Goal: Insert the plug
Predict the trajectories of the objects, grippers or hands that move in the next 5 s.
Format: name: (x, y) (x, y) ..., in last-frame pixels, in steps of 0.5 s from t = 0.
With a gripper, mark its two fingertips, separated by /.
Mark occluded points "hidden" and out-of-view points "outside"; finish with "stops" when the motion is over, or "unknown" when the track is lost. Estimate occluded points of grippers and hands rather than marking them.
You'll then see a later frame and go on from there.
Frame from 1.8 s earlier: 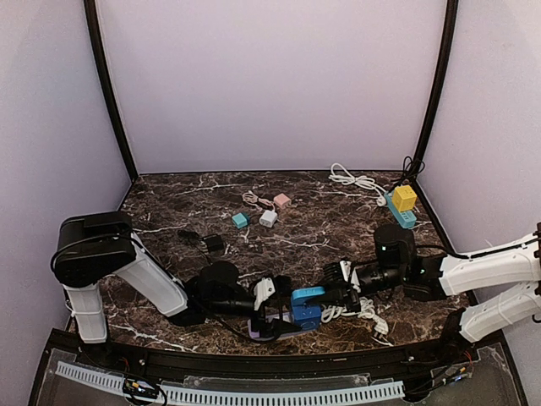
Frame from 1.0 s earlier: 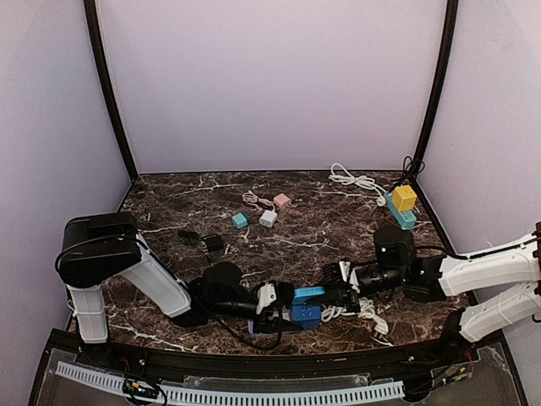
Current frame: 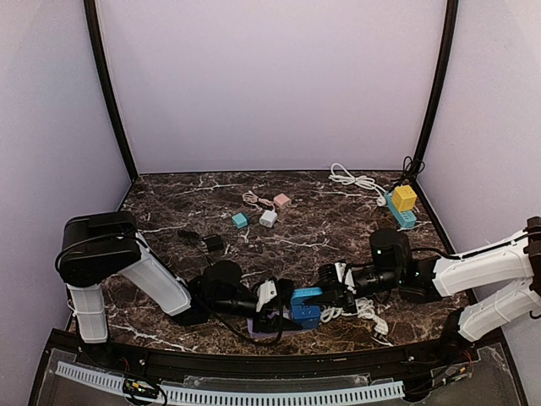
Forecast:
light blue adapter: (307, 296) (306, 300) (305, 300) (305, 294) (308, 293) (303, 293) (299, 293) (297, 298) (295, 297) stops
dark blue cube socket: (305, 316) (305, 317) (304, 317) (304, 315) (307, 315) (302, 315) (299, 316) (297, 318) (295, 317) stops
purple power strip: (281, 325) (281, 325) (281, 323) (281, 322) (283, 322) (280, 322) (277, 321) (276, 321) (274, 320) stops
robot's left gripper: (299, 303)/(300, 322) (299, 303)/(300, 322) (299, 303)/(299, 322) (299, 303)/(299, 322) (300, 301)/(301, 320) (297, 300)/(297, 319) (294, 300)/(293, 319) (293, 300)/(290, 320) (292, 299)/(289, 319) stops
robot's right gripper: (305, 303)/(304, 296) (306, 306)/(305, 299) (304, 305)/(303, 299) (304, 299)/(304, 293) (306, 301)/(306, 295) (303, 303)/(302, 296) (299, 304)/(299, 297) (297, 308)/(297, 302) (295, 304)/(296, 298) (294, 306)/(294, 300) (297, 323)/(299, 291)

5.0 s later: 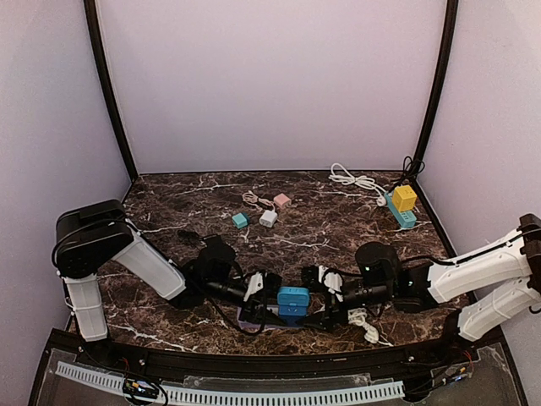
light blue adapter: (292, 296) (292, 287) stops
white charger plug: (268, 218) (268, 218) (268, 218) (268, 218) (268, 218) (268, 218) (268, 218) (272, 211) (288, 173) (310, 188) (314, 193)
thin pink cable: (257, 200) (257, 200) (257, 200) (257, 200) (257, 200) (257, 200) hidden hidden (313, 142) (340, 173) (348, 176)
robot's left gripper: (288, 298)/(285, 317) (286, 288)/(287, 308) (268, 281)/(271, 317) (231, 232)/(247, 263) (224, 194)/(238, 210) (252, 197)/(268, 208) (257, 215)/(269, 223) (261, 216)/(267, 221) (270, 162)/(273, 174) (303, 176)/(304, 191) (306, 180)/(307, 195)
robot's right gripper: (298, 323)/(300, 291) (313, 298)/(325, 263) (315, 261)/(337, 236) (340, 230)/(370, 223) (340, 241)/(372, 236) (334, 254)/(366, 247) (327, 255)/(359, 249) (327, 248)/(358, 243) (333, 189)/(349, 191) (319, 190)/(330, 191) (313, 190)/(325, 194)

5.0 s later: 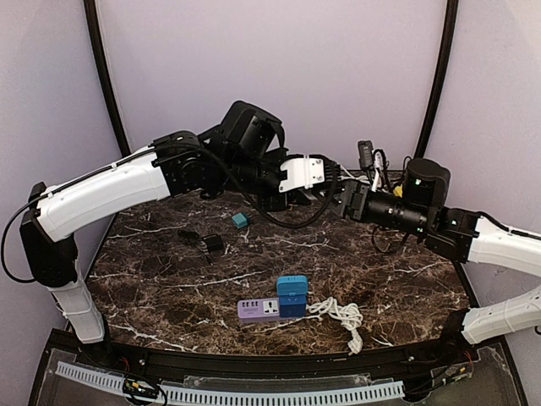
light blue adapter: (292, 285) (292, 285) (292, 285) (292, 285) (292, 285) (291, 285) (290, 286) (288, 287) (286, 287) stops
dark blue cube socket: (292, 304) (292, 304) (292, 304) (292, 304) (292, 304) (291, 304) (290, 305) (288, 307) (286, 307) stops
white charger plug: (314, 193) (317, 195) (332, 243) (344, 271) (344, 276) (340, 282) (336, 289) (333, 295) (329, 299) (324, 295) (322, 277)
thin pink cable: (348, 176) (348, 176) (358, 233) (366, 260) (363, 264) (357, 271) (354, 276) (351, 281) (347, 282) (341, 272) (340, 252)
robot's left gripper: (306, 180)/(307, 195) (305, 185)/(306, 199) (281, 242)/(275, 282) (276, 271)/(271, 310) (280, 278)/(281, 314) (282, 283)/(282, 307) (288, 284)/(287, 308) (290, 291)/(288, 309) (286, 290)/(284, 309) (281, 289)/(277, 307) (277, 280)/(274, 314)
robot's right gripper: (313, 190)/(325, 194) (307, 195)/(311, 197) (332, 246)/(336, 248) (346, 270)/(350, 271) (344, 281)/(348, 282) (341, 281)/(344, 283) (341, 285)/(343, 288) (340, 291)/(343, 295) (327, 305)/(329, 307) (326, 301)/(327, 296) (331, 294)/(333, 287)

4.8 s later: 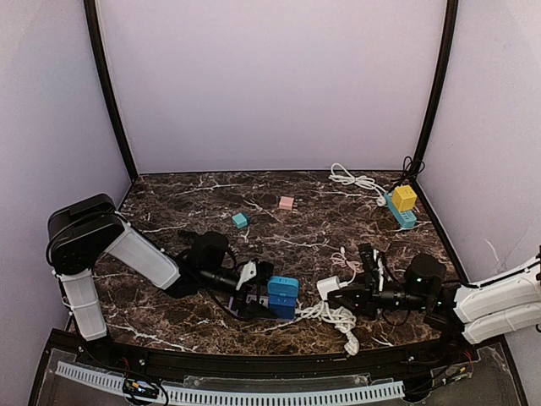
white charger plug: (329, 288) (308, 256) (287, 225) (278, 217) (275, 222) (279, 234) (283, 242) (287, 245) (289, 248) (314, 276) (328, 295)
thin pink cable: (346, 264) (328, 227) (311, 190) (303, 181) (300, 187) (304, 202) (306, 210) hidden hidden hidden hidden
robot's left gripper: (281, 285)/(276, 312) (257, 271)/(256, 310) (255, 212)/(255, 242) (267, 217)/(265, 238) (269, 218)/(269, 225) (268, 227)/(269, 233) (282, 247)/(282, 252) (283, 245)/(283, 251) (282, 245)/(282, 251) (274, 230)/(274, 270) (266, 272)/(260, 306)
robot's right gripper: (329, 295)/(331, 289) (326, 265)/(328, 256) (286, 231)/(287, 217) (275, 232)/(275, 219) (276, 234)/(276, 216) (332, 269)/(336, 236) (296, 250)/(301, 214) (294, 260)/(293, 233) (291, 254)/(291, 246) (321, 283)/(322, 274) (331, 299)/(333, 290)

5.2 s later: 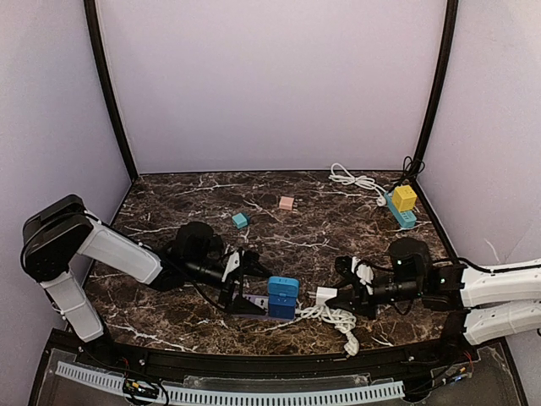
light blue adapter: (283, 286) (283, 287) (283, 289) (283, 290) (284, 288) (283, 288) (282, 287) (285, 284) (289, 281) (289, 276) (288, 273)
dark blue cube socket: (282, 306) (282, 307) (282, 307) (283, 308) (283, 307) (283, 307) (282, 305) (284, 301) (287, 297) (287, 293) (287, 291)
white charger plug: (326, 296) (322, 305) (319, 307) (316, 307) (312, 306) (309, 306) (306, 305) (307, 301) (310, 296) (309, 291) (309, 288)
robot's left gripper: (271, 276)/(264, 309) (278, 285)/(273, 311) (285, 289)/(280, 311) (286, 293)/(281, 313) (286, 292)/(282, 311) (287, 292)/(283, 311) (285, 290)/(281, 310) (285, 286)/(282, 305) (289, 284)/(291, 303) (283, 276)/(291, 291) (262, 282)/(276, 310)
robot's right gripper: (328, 302)/(329, 293) (323, 310)/(324, 301) (321, 311)/(322, 302) (318, 312)/(319, 303) (315, 312)/(316, 303) (311, 312)/(312, 303) (303, 312)/(303, 303) (299, 309)/(300, 301) (298, 297)/(304, 275) (322, 277)/(334, 252) (315, 262)/(336, 238)

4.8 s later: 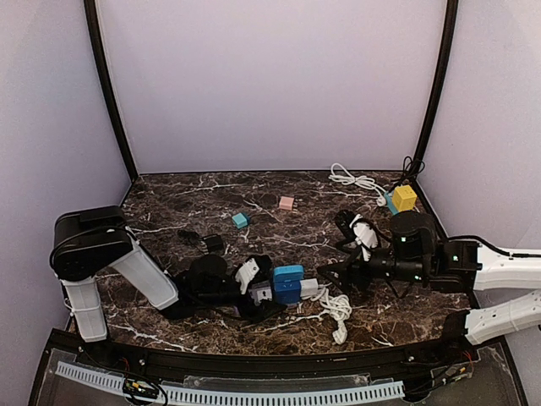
teal plug: (240, 220) (240, 220) (240, 220) (240, 220) (241, 220) (241, 202) (248, 173) (264, 175) (275, 198) (295, 190) (314, 182)
robot's left gripper: (268, 278)/(283, 305) (251, 279)/(260, 314) (232, 210)/(248, 234) (232, 214)/(247, 234) (235, 213)/(248, 227) (236, 219)/(242, 224) (254, 147)/(263, 149) (270, 183)/(272, 201) (276, 191)/(276, 209) (275, 187)/(277, 221) (263, 185)/(267, 223)
robot's right gripper: (318, 270)/(336, 246) (315, 229)/(341, 211) (332, 225)/(360, 216) (334, 234)/(363, 225) (321, 243)/(348, 229) (319, 240)/(346, 226) (321, 197)/(344, 192) (300, 199)/(316, 191) (271, 205)/(284, 199) (276, 205)/(282, 202) (319, 189)/(322, 182)

